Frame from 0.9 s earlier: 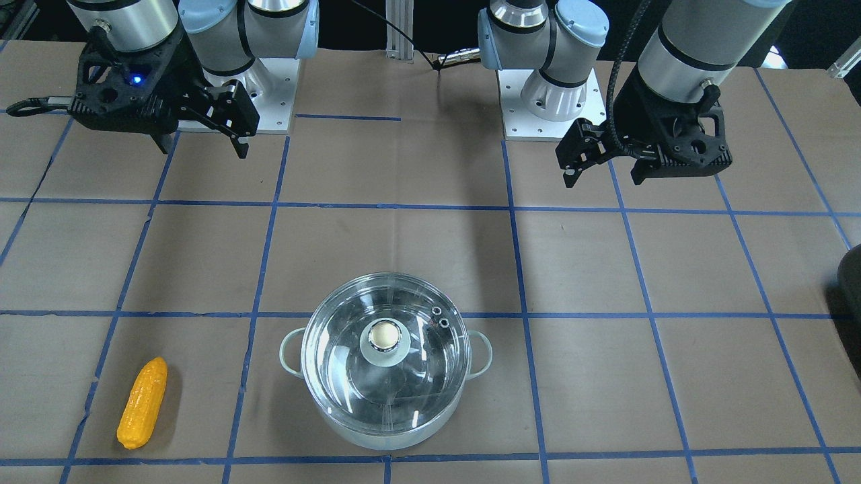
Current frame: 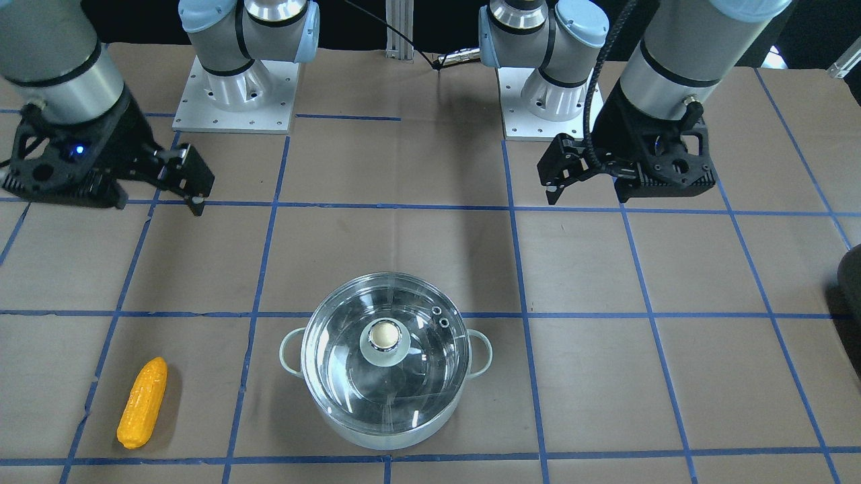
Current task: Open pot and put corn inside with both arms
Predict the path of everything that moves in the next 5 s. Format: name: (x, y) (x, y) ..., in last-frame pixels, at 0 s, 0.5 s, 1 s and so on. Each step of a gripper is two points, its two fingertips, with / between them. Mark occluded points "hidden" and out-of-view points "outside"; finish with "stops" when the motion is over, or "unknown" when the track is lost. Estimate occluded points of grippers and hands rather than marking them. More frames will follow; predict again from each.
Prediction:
glass pot lid: (385, 351) (385, 351) (385, 351) (385, 351) (385, 351) (424, 347) (486, 340) (536, 339) (559, 354) (581, 370) (595, 379)
yellow corn cob: (143, 402) (143, 402) (138, 402) (132, 401) (111, 375) (145, 346) (221, 329) (286, 323) (324, 343) (362, 363) (386, 375)
robot's left gripper: (611, 202)/(547, 204) (482, 291)/(414, 296) (429, 333)/(364, 339) (420, 336)/(357, 342) (417, 340)/(356, 345) (402, 342)/(369, 346) (435, 324)/(399, 325) (583, 328)/(549, 327) (613, 361)/(585, 360) (617, 372)/(590, 372) (616, 372)/(589, 372)
robot's right gripper: (195, 217)/(124, 211) (162, 346)/(98, 345) (160, 393)/(105, 396) (156, 403)/(116, 405) (125, 383)/(100, 384) (126, 309)/(97, 310) (193, 293)/(164, 294) (331, 331)/(305, 332) (404, 358)/(381, 360) (402, 363)/(359, 366) (382, 322)/(316, 323)

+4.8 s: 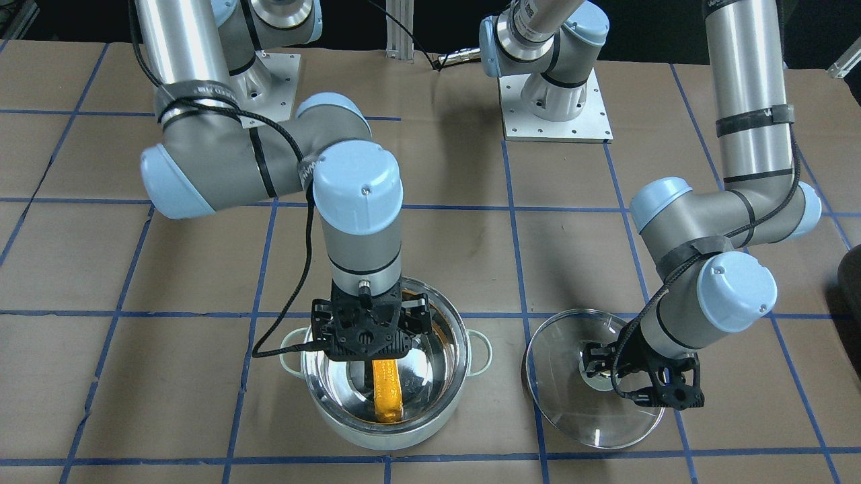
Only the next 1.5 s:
robot's left gripper: (615, 371)/(589, 371) (628, 361)/(581, 362) (596, 274)/(538, 275) (594, 217)/(531, 214)
robot's right gripper: (401, 345)/(339, 347) (305, 257)/(233, 253) (244, 171)/(175, 169) (241, 160)/(170, 157)

